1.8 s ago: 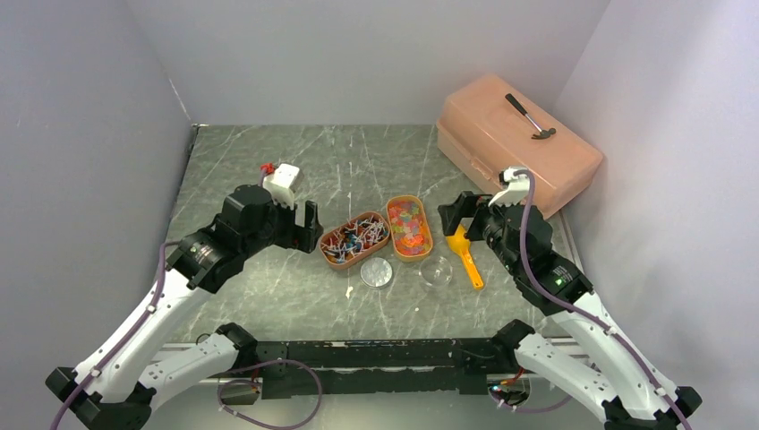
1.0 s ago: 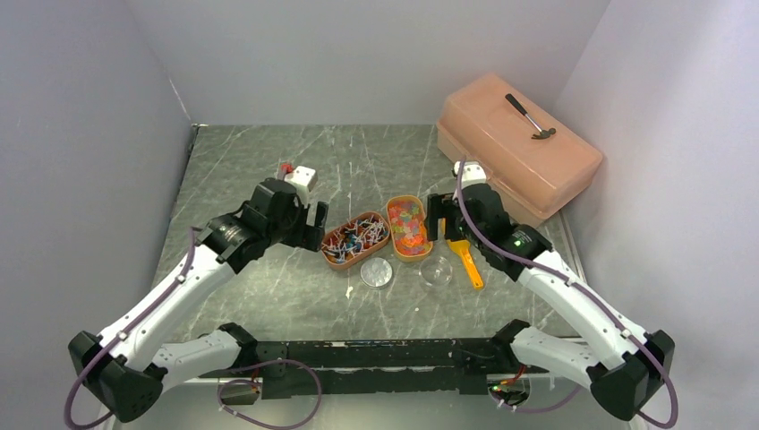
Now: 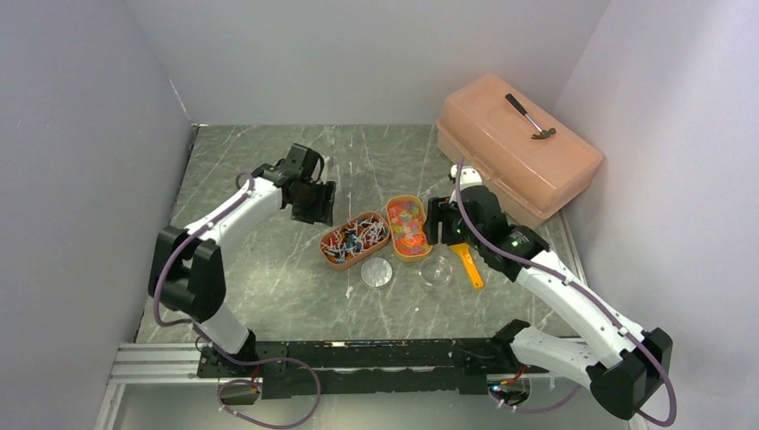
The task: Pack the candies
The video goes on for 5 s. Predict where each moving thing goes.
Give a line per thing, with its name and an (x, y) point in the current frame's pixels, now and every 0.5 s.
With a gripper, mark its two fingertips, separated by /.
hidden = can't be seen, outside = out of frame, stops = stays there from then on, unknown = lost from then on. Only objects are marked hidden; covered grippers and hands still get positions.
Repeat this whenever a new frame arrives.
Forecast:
brown tray of lollipops: (355, 240) (355, 240) (355, 240) (352, 229) (350, 221) (346, 216) stops
robot's left gripper: (315, 222)/(332, 224) (322, 231)/(333, 232) (325, 236)/(333, 237) (329, 236)/(330, 236) (327, 234)/(327, 234) (324, 229)/(324, 229) (323, 230)/(324, 230) (319, 231)/(328, 231) (306, 221)/(326, 221) (292, 222)/(315, 225) (289, 223)/(312, 227)
robot's right gripper: (424, 226)/(449, 222) (425, 230)/(448, 226) (424, 233)/(444, 228) (424, 233)/(442, 229) (424, 236)/(443, 231) (426, 241)/(445, 237) (423, 243)/(444, 240) (423, 230)/(441, 229) (425, 225)/(438, 225) (425, 224)/(434, 224) (428, 226)/(429, 226)

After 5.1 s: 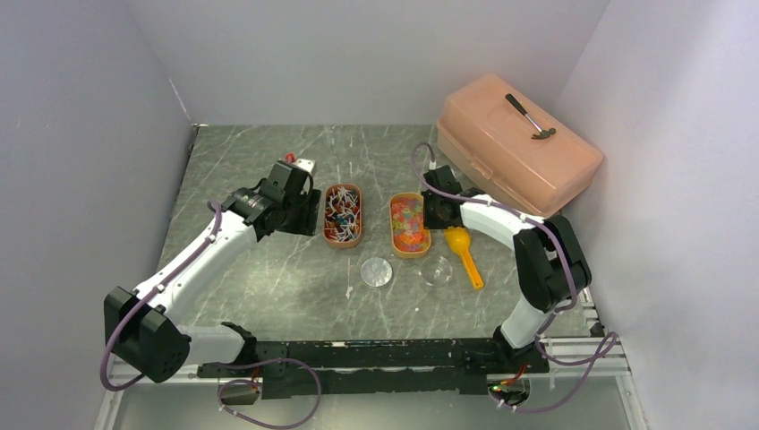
orange tray of gummy candies: (409, 225) (395, 223) (387, 214) stops
clear round jar: (435, 272) (435, 272) (435, 272) (435, 272) (435, 272) (435, 272) (435, 272) (429, 272) (408, 269) (382, 266) (378, 265)
round silver lid: (376, 272) (376, 272) (376, 272) (376, 272) (376, 272) (376, 272) (376, 272) (376, 272) (373, 272) (350, 271) (346, 271)
robot's right gripper: (427, 225)/(428, 225) (413, 222)/(414, 222) (406, 216)/(406, 216) (400, 205)/(410, 206) (410, 212)/(424, 212) (418, 254)/(436, 253) (409, 265)/(427, 264) (399, 273)/(415, 271) (379, 273)/(394, 270) (353, 271)/(368, 268) (355, 265)/(371, 261)

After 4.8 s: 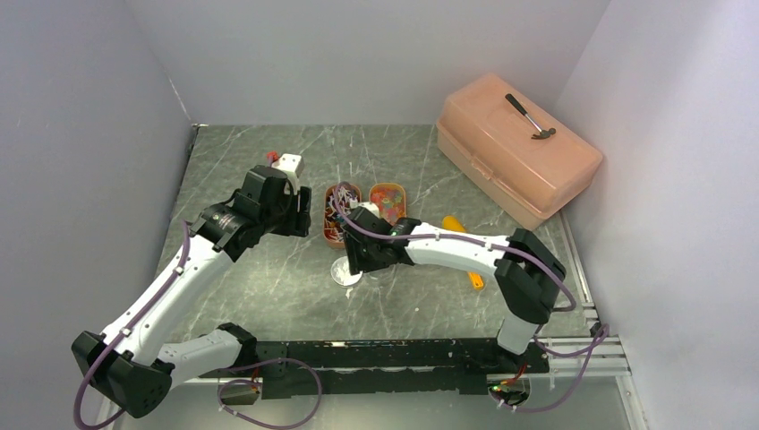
yellow plastic scoop: (464, 253) (464, 253) (464, 253) (464, 253) (462, 252) (461, 250) (457, 247) (442, 237) (414, 229) (388, 230) (379, 236)
robot's left gripper: (285, 217)/(309, 221) (285, 217)/(309, 222) (284, 218)/(308, 222) (283, 217)/(307, 221) (283, 217)/(307, 221) (283, 217)/(307, 221) (283, 217)/(307, 221) (283, 217)/(307, 221) (295, 221)/(318, 227) (321, 236)/(339, 240) (338, 231)/(352, 237)
robot's right gripper: (351, 270)/(367, 266) (380, 252)/(398, 249) (438, 250)/(460, 250) (450, 253)/(477, 257) (454, 256)/(480, 262) (453, 262)/(471, 267) (457, 264)/(464, 266) (441, 250)/(449, 251) (416, 251)/(422, 250) (390, 253)/(393, 251) (385, 262)/(386, 260)

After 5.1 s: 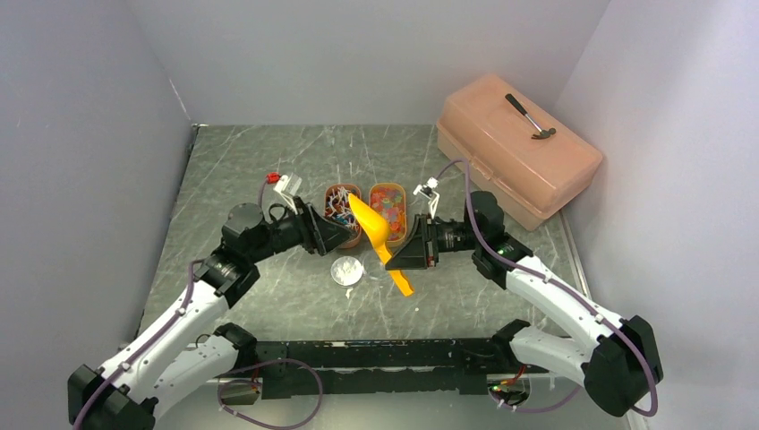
yellow plastic scoop: (378, 238) (379, 239) (379, 241) (377, 244) (367, 246) (351, 254) (346, 260) (342, 265) stops
robot's left gripper: (344, 226)/(355, 232) (363, 216)/(366, 221) (369, 214)/(369, 216) (366, 219)/(366, 219) (351, 226)/(351, 226) (330, 242)/(330, 242) (320, 261)/(320, 261) stops
robot's right gripper: (385, 265)/(386, 263) (386, 268)/(385, 266) (385, 269)/(384, 267) (387, 274)/(384, 268) (386, 265)/(398, 251) (368, 277)/(387, 252) (349, 276)/(369, 249) (341, 280)/(359, 257) (342, 275)/(353, 260) stops

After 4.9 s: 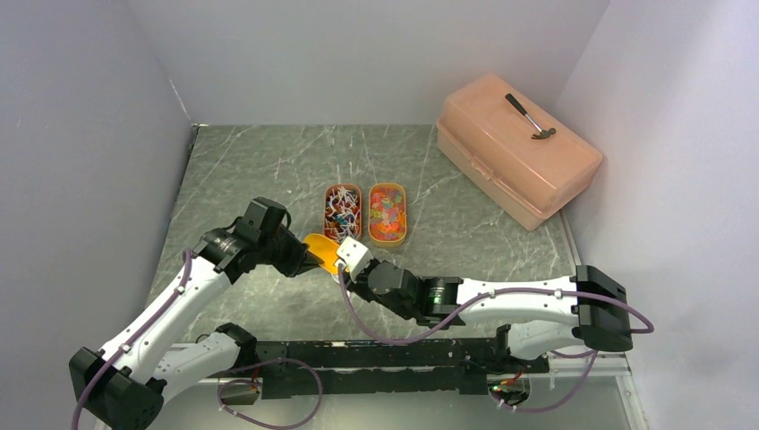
yellow plastic scoop: (342, 265) (348, 264) (352, 261) (373, 252) (399, 235) (406, 240) (410, 239) (405, 237) (400, 232) (395, 230) (392, 228)
robot's left gripper: (321, 262)/(321, 262) (329, 262)/(329, 262) (325, 268)/(333, 259) (308, 259)/(334, 240) (290, 226)/(321, 224) (287, 223)/(318, 231) (286, 225)/(316, 236) stops
robot's right gripper: (345, 272)/(352, 263) (353, 271)/(359, 262) (356, 270)/(363, 261) (377, 263)/(384, 256) (399, 241)/(407, 235) (407, 244)/(415, 239) (409, 244)/(417, 241) (404, 241)/(412, 239) (400, 239)/(409, 237) (394, 237)/(403, 236) (390, 236)/(399, 234)

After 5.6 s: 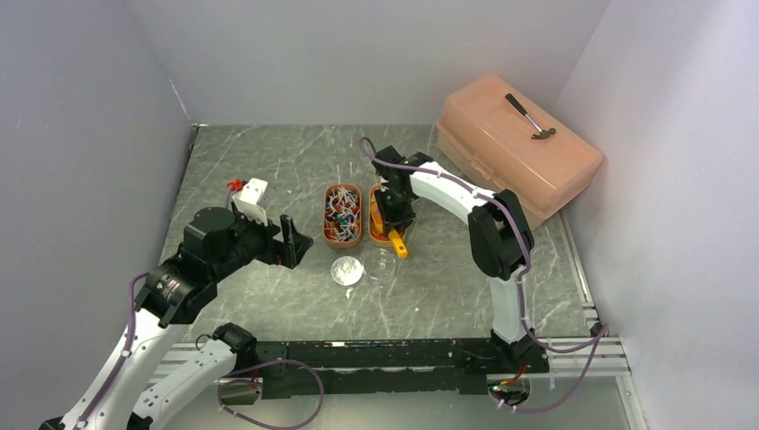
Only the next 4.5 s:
yellow plastic scoop: (387, 226) (387, 227) (388, 225) (397, 227) (401, 226) (402, 226) (398, 241) (391, 259) (384, 273) (381, 274)
robot's left gripper: (281, 228)/(312, 239) (282, 228)/(313, 239) (283, 228)/(314, 238) (283, 227)/(314, 237) (283, 227)/(314, 237) (282, 227)/(314, 236) (282, 227)/(313, 236) (306, 230)/(333, 242) (320, 231)/(344, 243) (325, 234)/(347, 245)
robot's right gripper: (387, 235)/(395, 234) (387, 237)/(395, 236) (390, 236)/(398, 234) (399, 237)/(407, 236) (401, 233)/(409, 232) (404, 233)/(413, 230) (400, 249)/(408, 244) (396, 276)/(402, 269) (392, 288)/(397, 279) (387, 289)/(392, 280)

